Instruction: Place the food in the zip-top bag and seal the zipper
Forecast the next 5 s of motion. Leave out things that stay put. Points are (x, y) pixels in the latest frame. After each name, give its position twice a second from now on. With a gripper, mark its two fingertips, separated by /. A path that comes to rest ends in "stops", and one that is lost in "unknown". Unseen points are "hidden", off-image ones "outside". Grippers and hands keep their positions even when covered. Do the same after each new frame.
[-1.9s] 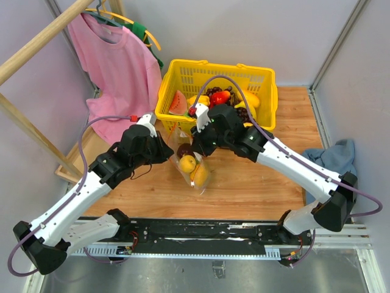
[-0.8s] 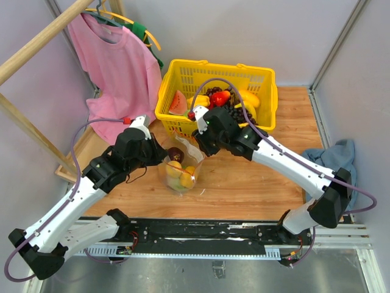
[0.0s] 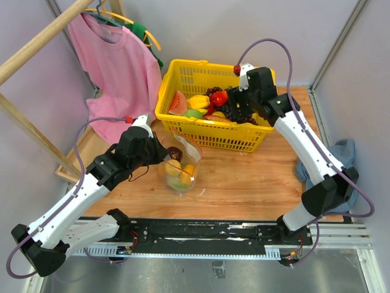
orange peach: hidden hidden hidden hidden (245, 115) (241, 112) (217, 124) (183, 146) (185, 151) (188, 158) (187, 155)
yellow lemon: (172, 168) (172, 168) (172, 168) (173, 168) (173, 168) (174, 167) (175, 167) (174, 167) (174, 168) (174, 168) (182, 167)
yellow-orange mango: (187, 175) (187, 175) (187, 175) (187, 175) (188, 174) (189, 174) (190, 174) (189, 174) (189, 175) (189, 175) (197, 168)
pale green vegetable: (176, 183) (176, 183) (176, 183) (176, 183) (177, 182) (178, 182) (178, 182) (178, 182) (178, 182) (177, 182) (197, 173)
robot's right gripper: (231, 111)/(248, 104) (236, 126)/(255, 121) (233, 136)/(252, 131) (235, 134)/(251, 129) (235, 119)/(252, 115) (234, 102)/(252, 98) (196, 126)/(209, 114) (174, 152)/(184, 138) (172, 152)/(185, 135) (195, 151)/(210, 141) (201, 152)/(201, 152)

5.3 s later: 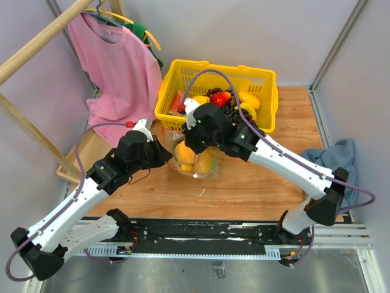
clear zip-top bag: (191, 157) (188, 159) (186, 161) (182, 161) (179, 162) (173, 162) (173, 162) (174, 162) stops
red apple: (221, 98) (221, 98) (221, 98) (221, 98) (221, 98) (221, 98) (221, 98) (221, 98) (222, 97) (223, 96) (201, 121)
dark purple fruit: hidden hidden (177, 151) (175, 152) (173, 152) (168, 153) (168, 153) (169, 153) (170, 153) stops
yellow lemon: (187, 165) (183, 169) (180, 173) (175, 171) (170, 169) (162, 168) (161, 168) (162, 168) (163, 167) stops
yellow-orange mango: (204, 162) (201, 166) (199, 170) (194, 172) (189, 173) (181, 176) stops
pale green vegetable: (210, 167) (201, 173) (193, 179) (187, 181) (181, 182) (171, 184) stops
robot's left gripper: (171, 154)/(171, 154) (173, 157)/(173, 157) (175, 158)/(175, 158) (172, 155)/(172, 155) (164, 154)/(165, 153) (161, 149)/(161, 149) (163, 150)/(163, 150) (165, 149)/(165, 149) (166, 150)/(166, 150) stops
robot's right gripper: (187, 143)/(187, 143) (199, 138)/(200, 137) (191, 143)/(198, 137) (204, 175)/(215, 158) (201, 144)/(215, 128) (208, 113)/(224, 103) (209, 104)/(227, 97) (212, 103)/(230, 97) (213, 101)/(227, 95) (216, 94)/(230, 85) (191, 132)/(199, 115)

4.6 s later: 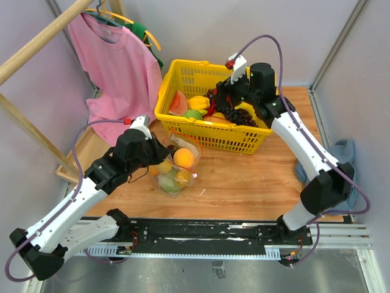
clear zip-top bag: (175, 162) (176, 163) (176, 163) (176, 164) (176, 164) (177, 164) (181, 161) (191, 154) (187, 154) stops
orange peach: (184, 159) (186, 160) (187, 161) (188, 162) (187, 162) (187, 162) (188, 160) (196, 152) (192, 152) (188, 152) (189, 152)
red apple: (223, 95) (193, 131) (181, 147) (176, 153) (174, 153) (173, 153) (173, 152) (177, 148) (174, 151) (171, 153) (171, 152)
dark purple fruit: (172, 153) (173, 153) hidden hidden hidden (177, 151) (181, 149) (188, 142) (184, 144) (180, 146) (181, 146)
yellow lemon: (165, 166) (165, 166) (166, 166) (166, 167) (166, 167) (166, 167) (173, 167) (186, 160) (183, 164) (180, 167) (179, 166)
yellow-orange mango: (182, 178) (182, 179) (182, 179) (183, 180) (183, 180) (182, 181) (190, 177) (205, 167) (202, 168) stops
pale green vegetable: (169, 184) (169, 184) (169, 184) (169, 184) (169, 184) (169, 184) (179, 181) (209, 173) (201, 173) (194, 173) (194, 173)
robot's left gripper: (169, 150)/(169, 150) (168, 150)/(169, 150) (170, 151)/(170, 151) (171, 151)/(171, 151) (170, 151)/(171, 151) (169, 151)/(170, 151) (169, 151)/(169, 151) (171, 153)/(171, 153) (174, 156)/(174, 156) (171, 155)/(171, 155) (170, 154)/(170, 154)
robot's right gripper: (213, 97)/(226, 87) (185, 142)/(192, 123) (179, 161)/(180, 141) (176, 167)/(177, 144) (175, 160)/(179, 136) (189, 148)/(206, 136) (199, 151)/(202, 149) (192, 133)/(192, 133) (186, 144)/(195, 135) (202, 170)/(214, 153) (200, 173)/(211, 152)

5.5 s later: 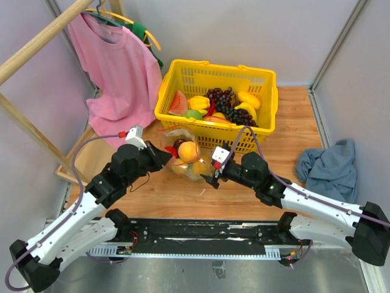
clear zip-top bag: (185, 154) (183, 156) (181, 158) (182, 160) (184, 162) (185, 164) (185, 165) (185, 164) (187, 167) stops
orange peach: (189, 151) (187, 153) (184, 155) (184, 156) (184, 157) (185, 157) (186, 157) (184, 156) (185, 158) stops
red apple: (171, 152) (169, 155) (166, 158) (166, 160) (166, 162) (167, 163) (169, 163) (170, 167) stops
dark purple fruit: (181, 146) (178, 148) (174, 151) (175, 152) (176, 153) (178, 154) (179, 155) (176, 156) hidden hidden hidden
yellow lemon: (179, 166) (177, 168) (175, 172) (176, 173) (177, 174) (178, 174) (180, 173) (183, 174) (178, 175) stops
pale green vegetable: (194, 173) (193, 175) (191, 178) (193, 180) (197, 180) (199, 181) (201, 181) (205, 176) (201, 183) stops
robot's left gripper: (171, 154)/(171, 154) (169, 154)/(169, 154) (169, 156)/(169, 156) (166, 156)/(168, 156) (161, 141)/(170, 141) (163, 144)/(172, 144) (150, 144)/(158, 143) (141, 148)/(152, 147) (171, 140)/(181, 151) (191, 149)/(193, 165) (197, 151)/(197, 164)
robot's right gripper: (200, 174)/(210, 153) (199, 172)/(205, 155) (195, 168)/(199, 158) (195, 162)/(195, 161) (197, 160)/(197, 160) (198, 160)/(198, 159) (198, 159)/(199, 158) (195, 153)/(195, 153) (195, 158)/(195, 157) stops

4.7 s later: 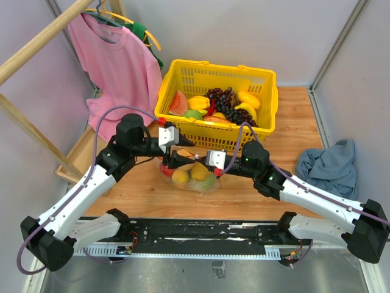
robot's left gripper: (195, 147)/(195, 162) (198, 154)/(197, 163) (199, 159)/(199, 164) (196, 158)/(196, 160) (195, 158)/(195, 160) (195, 159)/(195, 161) (193, 156)/(193, 157) (193, 159)/(193, 161) stops
robot's right gripper: (195, 159)/(195, 159) (194, 160)/(194, 159) (195, 161)/(195, 160) (195, 157)/(195, 157) (195, 159)/(196, 155) (193, 157)/(193, 157) (198, 154)/(198, 153) (197, 157)/(198, 151) (193, 159)/(193, 159) (200, 151)/(200, 150) (194, 166)/(195, 156)

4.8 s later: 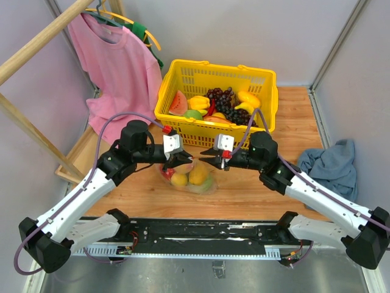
clear zip-top bag: (186, 172) (186, 172) (185, 171) (186, 170) (189, 169) (189, 167) (183, 168) (182, 170) (186, 169) (196, 165) (207, 164)
orange peach: (183, 163) (183, 162) (182, 162) (182, 162) (185, 161) (184, 160) (179, 163) (180, 166) (189, 164) (200, 159) (210, 157)
red apple: (167, 172) (166, 171) (165, 170) (167, 170) (170, 171) (170, 171) (166, 175) (169, 179) (177, 181) (187, 176) (196, 175)
dark purple fruit: hidden hidden hidden hidden hidden hidden hidden hidden (176, 168) (186, 163) (195, 161)
yellow lemon: (179, 180) (179, 179) (177, 178) (179, 178) (182, 178) (184, 178) (181, 180) (184, 182) (192, 180) (202, 175) (211, 175)
yellow-orange mango: (198, 175) (197, 173) (197, 172) (198, 171) (201, 170) (201, 167) (198, 168) (200, 167) (206, 163) (216, 159) (226, 159)
pale green vegetable: (201, 184) (200, 184) (199, 183) (201, 182) (204, 181) (205, 178) (203, 176) (205, 176) (208, 174) (215, 171) (223, 172)
robot's left gripper: (192, 159)/(192, 161) (192, 160)/(193, 162) (191, 152)/(192, 158) (193, 156)/(193, 157) (191, 154)/(192, 155) (188, 151)/(188, 152) (188, 156)/(189, 157) (188, 155)/(188, 156) (187, 155)/(187, 156) (185, 156)/(185, 157) (184, 157)/(185, 158)
robot's right gripper: (199, 159)/(200, 154) (190, 161)/(190, 159) (190, 159)/(190, 159) (192, 158)/(192, 158) (195, 154)/(195, 154) (199, 150)/(199, 149) (192, 156)/(193, 148) (196, 150)/(196, 150) (209, 142)/(210, 142) (228, 137)/(228, 136) (251, 136)/(251, 136)

